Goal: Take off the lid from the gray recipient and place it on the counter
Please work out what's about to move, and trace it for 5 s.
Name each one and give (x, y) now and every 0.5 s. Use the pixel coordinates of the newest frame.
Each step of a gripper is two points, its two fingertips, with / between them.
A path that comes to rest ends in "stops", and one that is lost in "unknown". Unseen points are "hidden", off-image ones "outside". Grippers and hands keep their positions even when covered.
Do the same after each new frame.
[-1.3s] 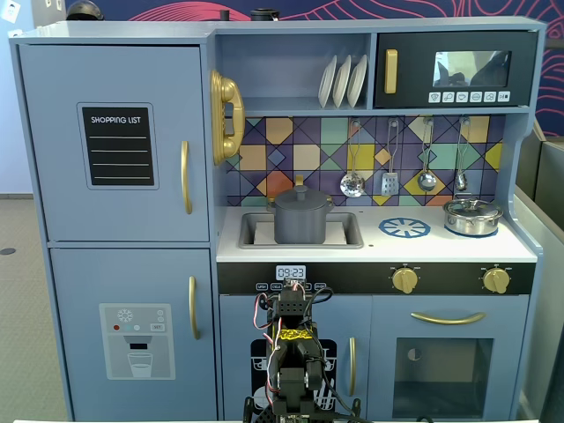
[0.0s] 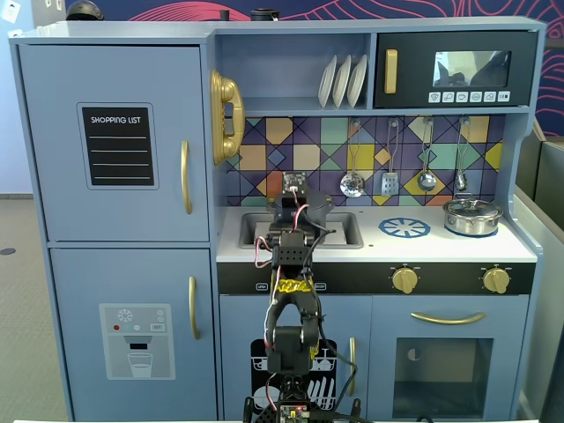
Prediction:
gray pot lid: (300, 197) (300, 197) (300, 197) (300, 197) (307, 191) (340, 192) (381, 213) (392, 230) (393, 238) stops
black robot gripper: (291, 212)/(301, 212) (292, 204)/(306, 204) (293, 196)/(311, 196) (294, 192)/(309, 191) (301, 185)/(311, 185) (333, 186)/(342, 186) (375, 207)/(384, 207) (386, 224)/(395, 224) (387, 232)/(397, 232) (385, 231)/(404, 229) (337, 225)/(355, 225)

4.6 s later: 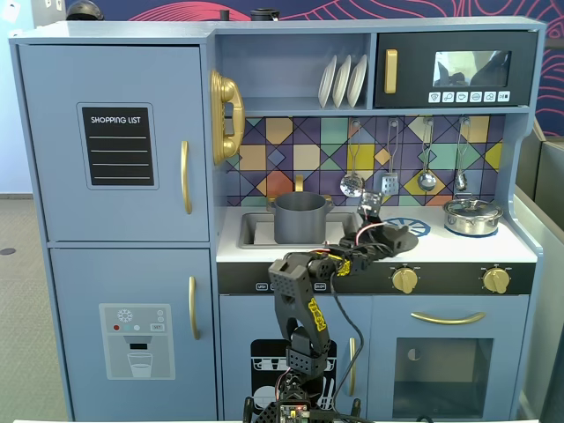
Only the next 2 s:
black robot gripper: (385, 231)/(406, 228) (325, 223)/(342, 224) (306, 277)/(315, 278) (295, 309)/(299, 309) (296, 308)/(300, 308)

